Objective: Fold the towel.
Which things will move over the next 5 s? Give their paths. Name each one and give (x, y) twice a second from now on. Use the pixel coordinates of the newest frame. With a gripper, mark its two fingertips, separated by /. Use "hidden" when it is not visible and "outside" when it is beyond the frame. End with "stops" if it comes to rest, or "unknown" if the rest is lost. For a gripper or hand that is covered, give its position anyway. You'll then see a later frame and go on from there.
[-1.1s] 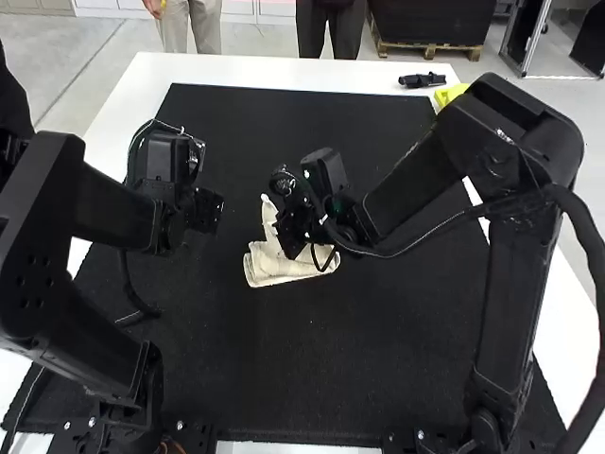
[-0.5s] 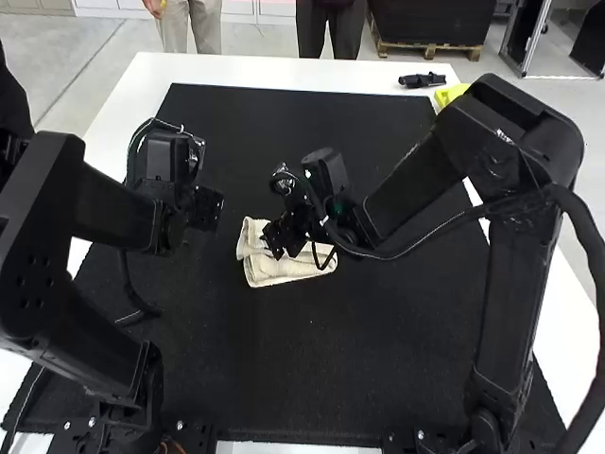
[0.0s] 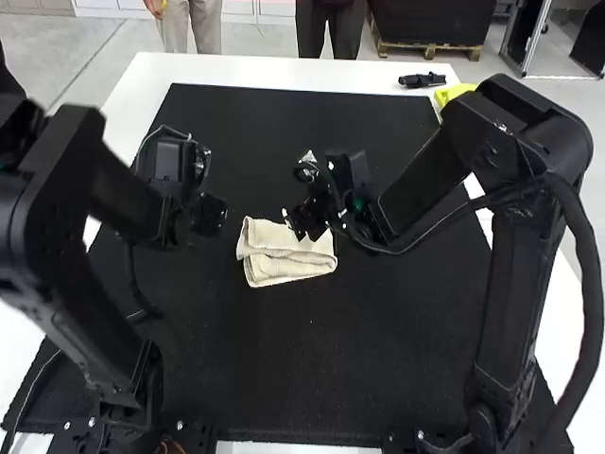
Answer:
robot's left gripper: (185, 194)/(220, 204) (224, 182)/(257, 197) (235, 187)/(267, 203) (254, 195)/(284, 214) (251, 201)/(281, 221) (249, 214)/(278, 235) (256, 219)/(285, 242) (253, 223)/(283, 245) (247, 236)/(277, 259) (256, 241)/(285, 267) (249, 237)/(279, 259)
robot's right gripper: (286, 208)/(312, 177) (296, 202)/(323, 172) (305, 202)/(332, 173) (311, 211)/(337, 182) (316, 219)/(340, 189) (320, 212)/(343, 183) (329, 213)/(352, 186) (335, 208)/(358, 181) (335, 208)/(358, 180) (335, 181)/(360, 151) (335, 176)/(360, 147)

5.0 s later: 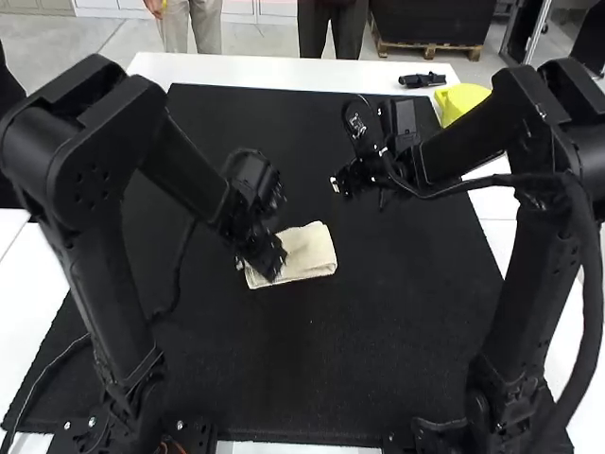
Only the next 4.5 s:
robot's left gripper: (249, 237)/(279, 259) (217, 151)/(253, 159) (170, 137)/(210, 135) (155, 117)/(200, 114) (150, 155)/(196, 157) (140, 151)/(189, 151) (122, 149)/(176, 147) (116, 149)/(172, 146) (130, 153)/(184, 154) (138, 174)/(190, 175)
robot's right gripper: (335, 176)/(360, 147) (351, 128)/(383, 112) (412, 80)/(452, 79) (424, 85)/(468, 84) (433, 105)/(479, 105) (442, 128)/(489, 130) (441, 139)/(489, 139) (450, 147)/(500, 148) (455, 151)/(507, 151) (458, 164)/(510, 166)

